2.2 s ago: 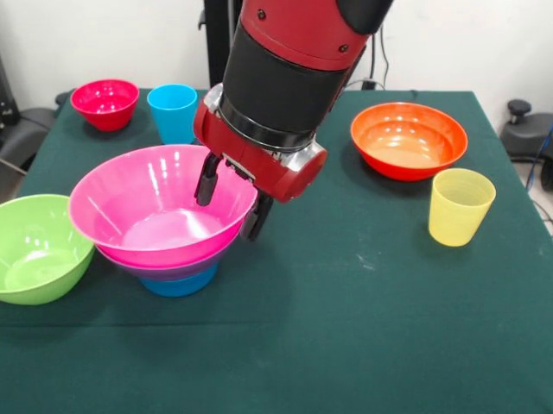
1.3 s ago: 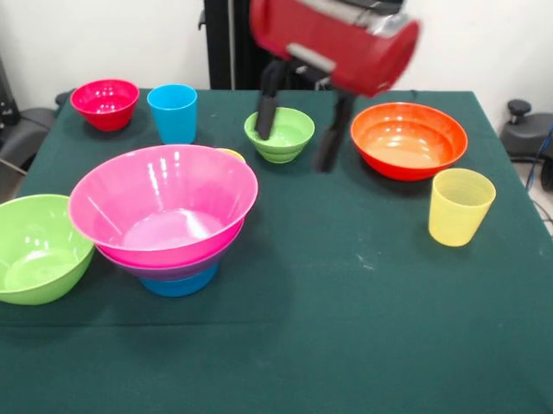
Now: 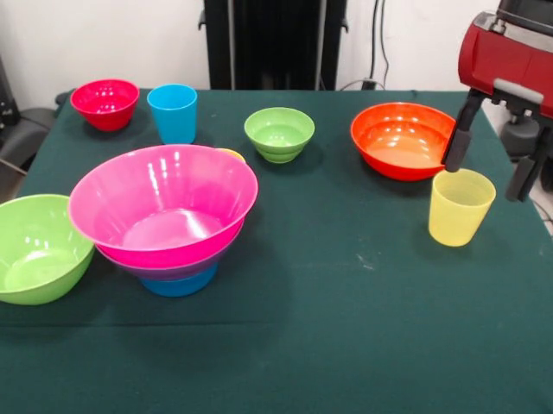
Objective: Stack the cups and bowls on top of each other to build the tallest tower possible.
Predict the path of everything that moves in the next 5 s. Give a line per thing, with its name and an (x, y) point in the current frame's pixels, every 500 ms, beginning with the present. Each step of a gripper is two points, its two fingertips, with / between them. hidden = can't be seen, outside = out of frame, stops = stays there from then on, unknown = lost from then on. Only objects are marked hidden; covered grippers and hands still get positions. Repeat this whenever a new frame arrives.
gripper: (505, 200)/(457, 177) (483, 200)/(441, 177) (470, 235)/(433, 212) (472, 255)/(440, 232) (453, 246)/(424, 222) (451, 239)/(421, 215) (480, 224)/(449, 199) (510, 219)/(478, 194) (531, 214)/(498, 190) (537, 209)/(505, 186) (504, 214)/(476, 190)

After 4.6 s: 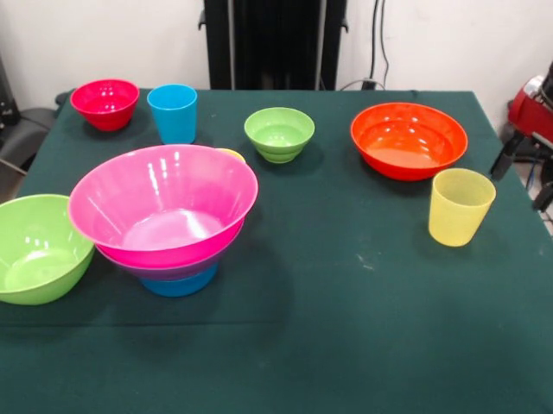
yellow cup: (460, 207) (460, 207) (460, 207) (460, 207) (460, 207) (460, 207) (460, 207) (458, 207) (453, 207) (451, 212) (447, 206)
gripper: (528, 210)/(497, 187) (490, 216)/(464, 191) (458, 227)/(435, 204) (450, 235)/(429, 212) (451, 230)/(430, 207) (462, 215)/(440, 191) (474, 213)/(452, 189) (476, 229)/(453, 205) (485, 247)/(462, 225) (474, 244)/(462, 232) (472, 228)/(472, 228)

